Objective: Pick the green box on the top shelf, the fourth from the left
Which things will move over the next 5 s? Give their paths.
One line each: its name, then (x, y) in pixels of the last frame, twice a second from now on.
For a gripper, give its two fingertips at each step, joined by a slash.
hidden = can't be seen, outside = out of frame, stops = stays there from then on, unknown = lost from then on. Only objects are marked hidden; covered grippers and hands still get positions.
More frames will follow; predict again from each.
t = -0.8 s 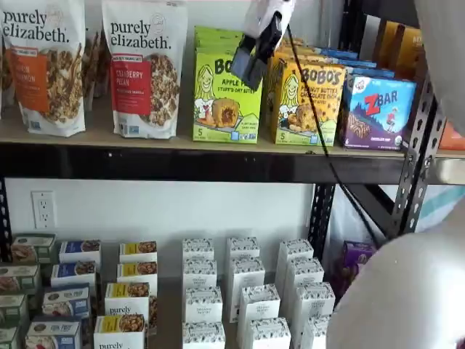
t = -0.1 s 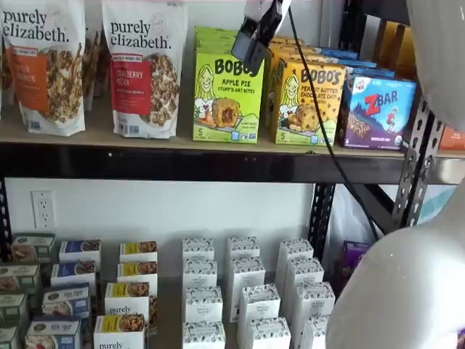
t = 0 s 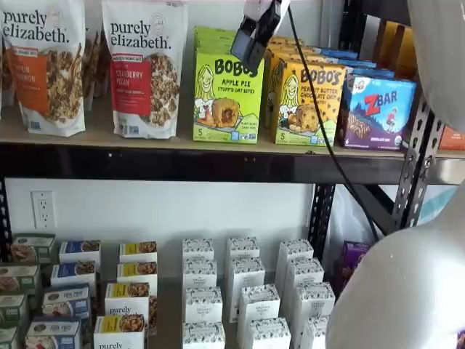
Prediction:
robot gripper: (248, 67)/(235, 53) (238, 63)/(229, 43) (231, 58)/(225, 36) (235, 62)/(229, 40) (240, 67)/(234, 43) (244, 73)/(237, 47) (246, 80)/(239, 51) (245, 83)/(241, 53) (244, 84)/(242, 54) (243, 83)/(242, 57) (241, 81)/(243, 60)

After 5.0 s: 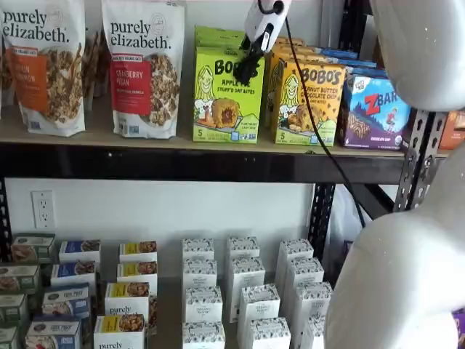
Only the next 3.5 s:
green Bobo's apple pie box: (227, 95) (227, 94) (227, 93) (228, 89) (235, 89) (247, 100) (260, 112) (272, 124)
robot gripper: (241, 81)/(243, 60) (240, 80)/(243, 60) (240, 79)/(243, 60) (242, 73)/(245, 55) (248, 71)/(251, 52) (263, 82)/(266, 62) (278, 93)/(280, 71) (293, 104)/(295, 81)

